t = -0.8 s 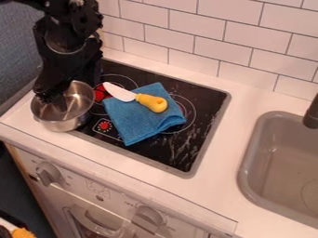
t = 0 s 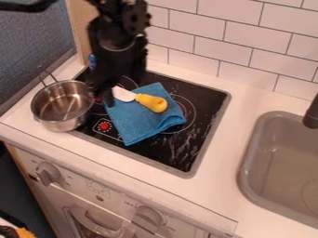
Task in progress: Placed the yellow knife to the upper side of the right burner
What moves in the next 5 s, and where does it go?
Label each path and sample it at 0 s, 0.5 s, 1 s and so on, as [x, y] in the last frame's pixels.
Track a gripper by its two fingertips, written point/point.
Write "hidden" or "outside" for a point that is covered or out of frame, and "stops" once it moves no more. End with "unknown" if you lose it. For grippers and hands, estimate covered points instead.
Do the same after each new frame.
yellow-handled toy knife: [137, 97] [137, 97] [136, 97] [135, 97] [135, 91] [135, 77] [135, 64] [172, 80] [197, 94] [203, 101] [204, 104]
blue folded cloth: [142, 114] [142, 114] [142, 114] [141, 113] [139, 112] [134, 113] [129, 113] stops
black robot gripper: [110, 106]/[139, 83] [131, 109]/[158, 89] [143, 114]/[168, 96] [141, 116]/[160, 101] [140, 109]/[154, 97] [139, 94]/[154, 84] [138, 79]/[155, 72] [172, 95]/[190, 88] [195, 107]/[213, 101] [199, 113]/[221, 106] [197, 118]/[232, 116]

